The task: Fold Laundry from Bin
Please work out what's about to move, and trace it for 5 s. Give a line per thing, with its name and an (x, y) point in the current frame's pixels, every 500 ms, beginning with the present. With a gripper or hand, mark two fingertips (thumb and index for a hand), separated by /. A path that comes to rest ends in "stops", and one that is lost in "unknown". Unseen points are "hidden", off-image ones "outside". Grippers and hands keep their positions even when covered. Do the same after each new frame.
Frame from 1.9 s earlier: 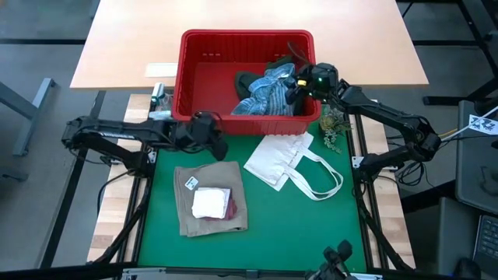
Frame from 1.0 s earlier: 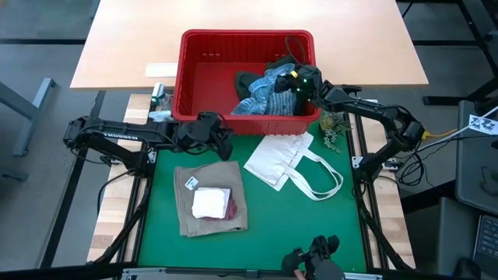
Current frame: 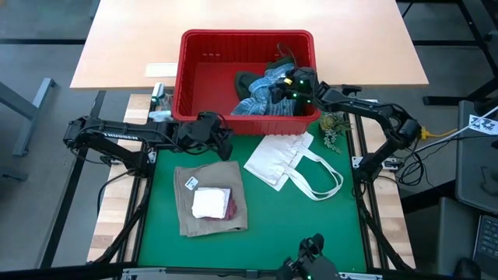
blue striped shirt: (268, 95) (267, 95) (264, 95) (255, 94) (248, 91) (250, 89) (261, 99) (266, 117) (269, 123) stops
human hand: outside outside outside outside outside outside (58, 73)/(53, 61) (107, 25)/(106, 18) outside outside outside
robot's left gripper: (234, 130)/(235, 132) (234, 130)/(235, 132) (234, 130)/(235, 132) (234, 130)/(235, 132) (234, 130)/(236, 132) (234, 130)/(236, 132) (238, 120)/(241, 124) (248, 122)/(250, 130) (237, 112)/(241, 120) (233, 92)/(238, 99) (239, 88)/(242, 94)
robot's right gripper: (270, 86)/(276, 84) (264, 87)/(271, 85) (264, 84)/(265, 83) (253, 76)/(253, 76) (246, 67)/(246, 67) (261, 60)/(261, 60) (280, 54)/(280, 54) (285, 59)/(285, 59) (288, 66)/(288, 66) stops

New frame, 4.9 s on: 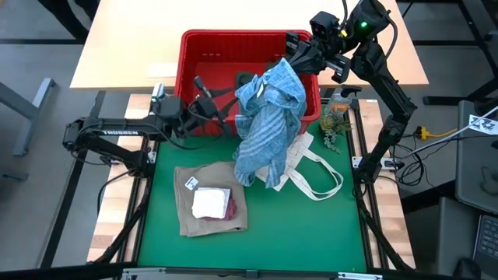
blue striped shirt: (269, 121) (270, 128) (274, 146) (271, 148) stops
robot's left gripper: (237, 87)/(242, 95) (240, 100)/(240, 100) (224, 127)/(224, 127) (245, 171)/(245, 171) (254, 179)/(254, 179) (259, 181)/(259, 181) (260, 173)/(260, 173) (261, 168)/(261, 168) (261, 170)/(261, 170) (261, 171)/(261, 171) (263, 153)/(265, 163)
robot's right gripper: (288, 66)/(288, 66) (290, 79)/(290, 79) (310, 112)/(309, 112) (315, 140)/(315, 140) (313, 149)/(313, 149) (308, 151)/(308, 146) (304, 162)/(303, 151) (274, 173)/(271, 161) (258, 173)/(259, 160) (263, 167)/(263, 166) (291, 186)/(291, 185)

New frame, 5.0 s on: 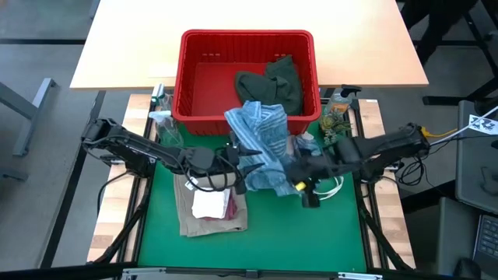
blue striped shirt: (270, 151) (276, 160) (280, 165) (280, 165) (281, 166) (294, 188) (301, 202) (303, 205) stops
robot's left gripper: (263, 153)/(265, 163) (258, 158)/(259, 170) (256, 191)/(256, 202) (261, 183)/(262, 193) (266, 195)/(266, 196) (274, 239)/(274, 239) (266, 253)/(265, 258) (265, 213)/(266, 222) (246, 167)/(247, 174) (247, 164)/(246, 170) (242, 162)/(241, 169)
robot's right gripper: (291, 186)/(291, 185) (315, 217)/(315, 215) (317, 219)/(317, 217) (317, 219)/(317, 217) (319, 219)/(319, 218) (344, 246)/(344, 245) (372, 268)/(372, 267) stops

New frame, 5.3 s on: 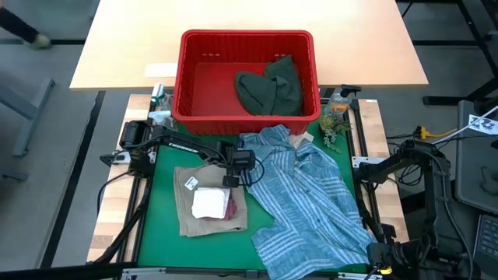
blue striped shirt: (303, 205) (302, 205) (297, 207) (290, 211) (284, 214) (283, 216) stops
robot's left gripper: (242, 162)/(241, 168) (234, 165)/(234, 165) (222, 176)/(222, 176) (200, 213)/(200, 213) (172, 238)/(172, 238) (175, 244)/(175, 244) stops
robot's right gripper: (374, 266)/(374, 265) (371, 261)/(371, 260) (362, 245)/(361, 244) (369, 241)/(368, 239) (377, 248)/(377, 246) (375, 247)/(375, 245) (374, 244)/(374, 236) (367, 264)/(365, 252) outside outside (332, 273)/(329, 262)

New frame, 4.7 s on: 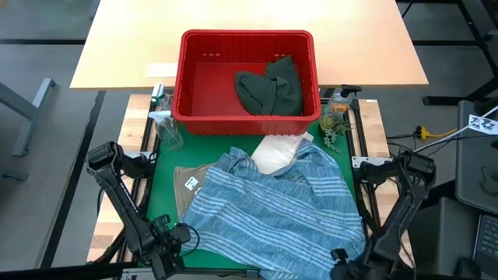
robot's left gripper: (177, 246)/(177, 246) (177, 246)/(177, 246) (177, 246)/(177, 246) (179, 245)/(179, 245) (180, 244)/(180, 244) (180, 244)/(180, 244) (183, 242)/(183, 242) (183, 242)/(183, 242) (182, 245)/(182, 245) (183, 237)/(183, 237) (188, 226)/(188, 226)
robot's right gripper: outside (327, 265)/(325, 254) (325, 251)/(323, 240) outside/(326, 271) outside outside/(319, 273) (325, 278)/(318, 271) (323, 278)/(319, 273) outside outside outside

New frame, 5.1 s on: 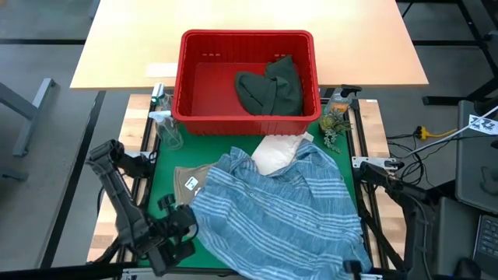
blue striped shirt: (284, 218) (288, 213) (292, 207) (294, 205) (296, 205) (296, 205) (296, 205) (296, 205) (292, 205) stops
robot's left gripper: (193, 221)/(193, 221) (201, 189)/(201, 189) (197, 178)/(197, 178) (199, 174)/(199, 175) (202, 168)/(203, 169) (199, 168)/(203, 174) (203, 172)/(206, 177) (207, 178)/(210, 182) (204, 202)/(205, 207) (202, 202)/(204, 206) (191, 200)/(192, 204)
robot's right gripper: outside (344, 262)/(344, 261) (360, 248)/(361, 248) (362, 247)/(362, 247) (366, 249)/(366, 248) (367, 249)/(367, 249) (364, 253)/(368, 246) (350, 252)/(352, 243) (330, 238)/(333, 229) (328, 238)/(330, 231) (333, 238)/(335, 231)

